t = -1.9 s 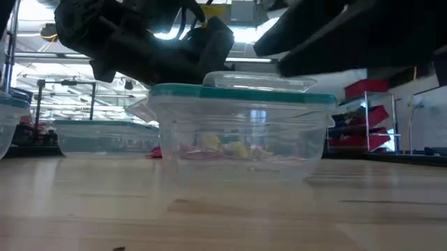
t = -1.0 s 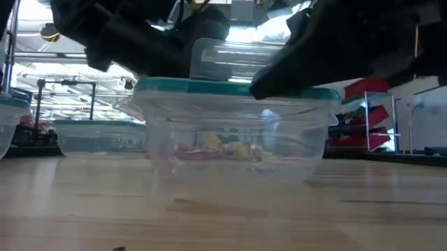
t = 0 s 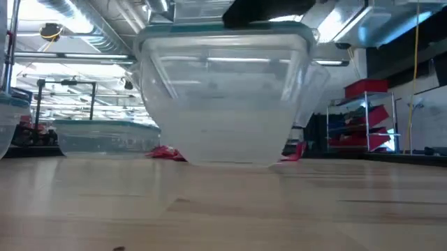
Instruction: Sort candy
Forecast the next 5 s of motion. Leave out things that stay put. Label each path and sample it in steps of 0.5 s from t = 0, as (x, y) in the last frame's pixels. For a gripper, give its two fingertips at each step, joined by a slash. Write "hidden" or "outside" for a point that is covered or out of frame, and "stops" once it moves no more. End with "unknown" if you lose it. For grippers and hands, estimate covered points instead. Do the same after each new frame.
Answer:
clear plastic container: (225, 102) (215, 88) (206, 73) (183, 84) (178, 89) (190, 96) (183, 117) (175, 134) stops
clear lid with teal rim: (225, 61) (229, 53) (234, 45) (227, 52) (213, 56) (206, 63) (201, 45) (241, 59) (267, 54) (309, 106) (383, 150)
left gripper: outside outside (172, 61)/(166, 66) (119, 33)/(112, 40) (137, 29)/(131, 35) (144, 66)/(140, 73) (133, 104)/(129, 111) (88, 87)/(83, 98) (72, 43)/(67, 53) outside (101, 3)/(96, 10)
right gripper: (224, 21)/(229, 14) outside outside outside (168, 0)/(178, 0) (153, 20)/(161, 14) outside outside (302, 45)/(307, 38) (292, 52)/(299, 45) (401, 143)/(405, 137)

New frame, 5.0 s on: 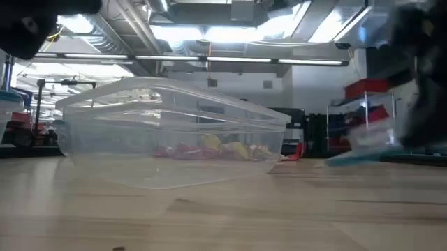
clear plastic container: (172, 134) (172, 134) (179, 134) (196, 136) (213, 137) (223, 138) stops
clear lid with teal rim: (383, 150) (392, 165) (388, 166) stops
left gripper: (101, 3)/(96, 10) (125, 68)/(116, 74) (123, 97)/(109, 97) (132, 103)/(119, 104) (140, 109)/(130, 111) (142, 87)/(134, 91) (136, 49)/(131, 53) (136, 48)/(131, 53) (136, 48)/(131, 52) (138, 48)/(133, 52) (146, 50)/(142, 55)
right gripper: (401, 143)/(405, 137) (383, 105)/(393, 117) (311, 94)/(318, 96) (297, 101)/(304, 103) (283, 108)/(290, 110) (273, 104)/(282, 106) (263, 91)/(273, 93) (242, 89)/(252, 92) (221, 87)/(232, 92) (208, 83)/(219, 90) (230, 111)/(244, 115)

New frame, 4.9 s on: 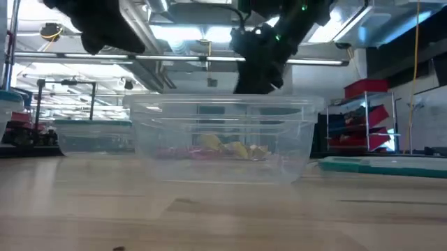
yellow candy packet: (240, 151) (240, 151) (241, 152) (242, 153) (222, 100) (208, 97) (202, 137) (201, 153) stops
left gripper: (145, 48)/(140, 53) (151, 59)/(146, 63) (150, 63)/(146, 67) (151, 63)/(147, 68) (153, 62)/(149, 66) (154, 61)/(150, 65) (155, 59)/(151, 63) (156, 59)/(152, 63) (157, 60)/(153, 64) stops
right gripper: (229, 106)/(242, 110) (236, 132)/(253, 133) (232, 147)/(244, 147) (233, 151)/(240, 150) (217, 92)/(223, 93) (204, 86)/(210, 88) (196, 126)/(202, 128) (196, 138)/(205, 140) (201, 131)/(216, 134) (205, 135)/(221, 136) (208, 138)/(217, 139)

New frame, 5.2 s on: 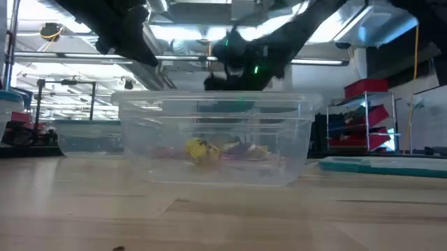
clear plastic container: (217, 137) (217, 137) (217, 137) (221, 137) (223, 137) (228, 137) stops
yellow candy packet: (213, 139) (224, 140) (236, 141) (233, 152) (237, 154) (243, 155) (249, 156) (251, 155) stops
left gripper: (159, 62)/(154, 66) (159, 62)/(155, 66) (160, 61)/(156, 66) (160, 61)/(156, 66) (160, 61)/(156, 66) (160, 61)/(156, 66) (160, 61)/(156, 66) (160, 61)/(156, 66) (159, 63)/(155, 67) (158, 67)/(154, 71) (157, 71)/(153, 75)
right gripper: (209, 135)/(215, 136) (220, 136)/(227, 137) (232, 137)/(238, 138) (235, 134)/(243, 133) (232, 144)/(240, 145) (227, 138)/(233, 140) (213, 135)/(220, 137) (185, 120)/(192, 122) (200, 140)/(208, 142) (225, 138)/(237, 140) (247, 139)/(261, 140)

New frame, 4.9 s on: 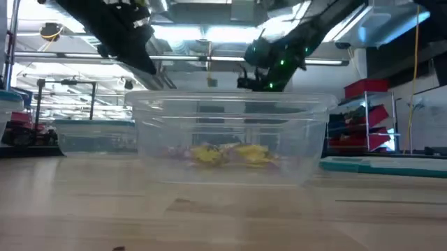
yellow candy packet: hidden hidden hidden (245, 109) (244, 117) (243, 128) (243, 139) stops
yellow candy packet: hidden hidden hidden hidden hidden hidden hidden hidden hidden (261, 146) (247, 129)
right gripper: (246, 137)/(260, 138) (252, 147)/(266, 147) (254, 150)/(262, 150) (248, 113)/(254, 114) (248, 110)/(256, 113) (252, 117)/(262, 124) (255, 125)/(267, 135) (248, 100)/(255, 105) (247, 106)/(253, 107) (253, 136)/(261, 137) (246, 127)/(255, 128)

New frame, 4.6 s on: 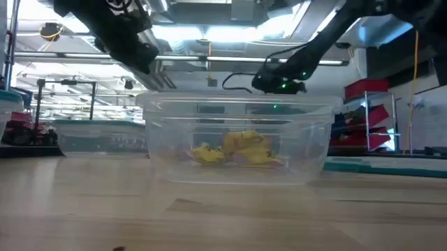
yellow candy packet: (261, 146) (244, 125) (226, 103) (213, 96) (214, 138) (212, 140) stops
left gripper: (150, 70)/(146, 74) (153, 72)/(149, 75) (156, 73)/(151, 77) (158, 75)/(154, 78) stops
right gripper: (254, 142)/(263, 143) (244, 123)/(253, 124) (233, 103)/(244, 106) (223, 97)/(234, 100) (215, 129)/(224, 130) (204, 115)/(217, 116) (202, 115)/(216, 117) (218, 127)/(232, 129) (234, 139)/(248, 141) (232, 134)/(245, 135) (237, 140)/(250, 141)

